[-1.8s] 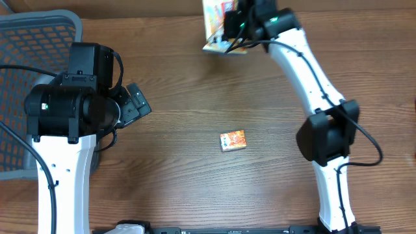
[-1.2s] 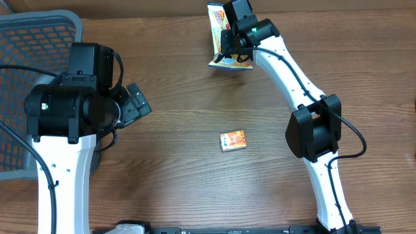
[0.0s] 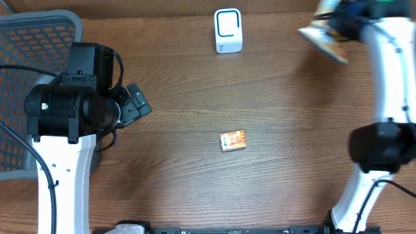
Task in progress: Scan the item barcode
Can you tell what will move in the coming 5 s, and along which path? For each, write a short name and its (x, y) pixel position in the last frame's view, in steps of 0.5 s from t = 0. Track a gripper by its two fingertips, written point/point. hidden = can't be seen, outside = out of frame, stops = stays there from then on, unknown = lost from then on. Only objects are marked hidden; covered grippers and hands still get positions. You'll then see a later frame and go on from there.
small orange tissue pack: (233, 140) (233, 140) (233, 140) (233, 140) (233, 140) (234, 140) (236, 133) (238, 127) (240, 125) (238, 126) hidden
robot's right gripper: (346, 29)/(346, 29) outside outside outside (259, 93)/(271, 95) (225, 150)/(237, 139) (229, 144)/(236, 136) (237, 118)/(253, 117) (239, 114)/(253, 108) (225, 137)/(235, 125) (235, 136)/(243, 129)

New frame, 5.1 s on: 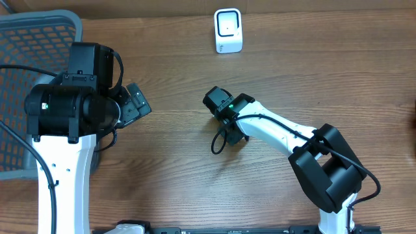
small orange tissue pack: hidden (222, 124) (209, 144) (214, 146) (223, 140) (223, 140) (223, 140) (223, 140) (222, 140) (221, 127) (223, 105)
robot's right gripper: (239, 132)/(240, 131) (218, 125)/(218, 125) (200, 146)/(200, 146) (226, 137)/(234, 139) (244, 125)/(255, 126) (221, 139)/(232, 135) (224, 141)/(233, 139) (222, 142)/(232, 140) (226, 143)/(226, 143) (226, 127)/(226, 127) (229, 106)/(229, 106)

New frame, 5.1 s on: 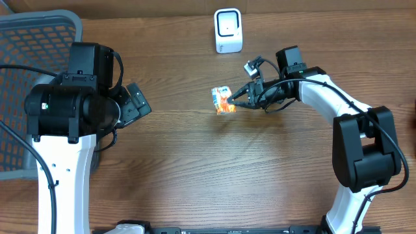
small orange tissue pack: (224, 100) (223, 95) (226, 85) (227, 76) (227, 75) (226, 69) (236, 75) (266, 65) (260, 42) (245, 16) (237, 15)
robot's right gripper: (229, 102)/(229, 102) (229, 98)/(229, 98) (232, 85)/(232, 85) (233, 79)/(233, 79) (232, 78)/(232, 78) (231, 72)/(231, 72) (244, 87)/(244, 87) (274, 74)/(274, 74) (266, 22)/(266, 22) (247, 12)/(247, 12) (237, 19)/(237, 19)

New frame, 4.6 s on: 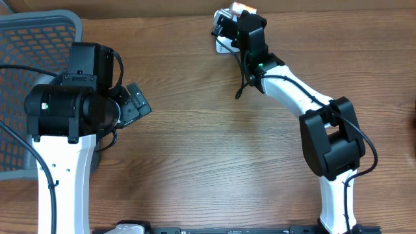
small orange tissue pack: (242, 10) (236, 16) (229, 22) (242, 20) (259, 16) (290, 23) (373, 75) (400, 103) hidden hidden hidden
robot's right gripper: (245, 15)/(245, 15) (235, 20)/(235, 20) (230, 25)/(230, 25) (240, 20)/(240, 20) (248, 13)/(248, 13) (304, 32)/(304, 32) (391, 77)/(391, 77) (406, 94)/outside (386, 75)/(413, 96) (311, 36)/(338, 52) (315, 43)/(343, 62)

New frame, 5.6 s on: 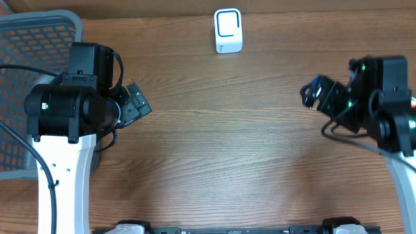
robot's right gripper: (301, 97)/(331, 112) (305, 136)/(339, 150) (305, 144)/(340, 159) (309, 131)/(346, 143) (303, 122)/(338, 121) (295, 128)/(329, 122) (296, 132)/(330, 125) (299, 134)/(333, 127) (308, 133)/(343, 130) stops

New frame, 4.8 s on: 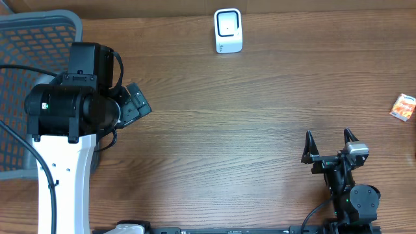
robot's left gripper: (105, 128)/(141, 106) (105, 128)/(141, 106) (105, 128)/(141, 106) (105, 128)/(141, 106) (105, 128)/(141, 106) (105, 128)/(141, 106) (105, 128)/(141, 106) (104, 130)/(141, 109) (105, 122)/(143, 105) (131, 128)/(168, 134) (140, 127)/(175, 139)

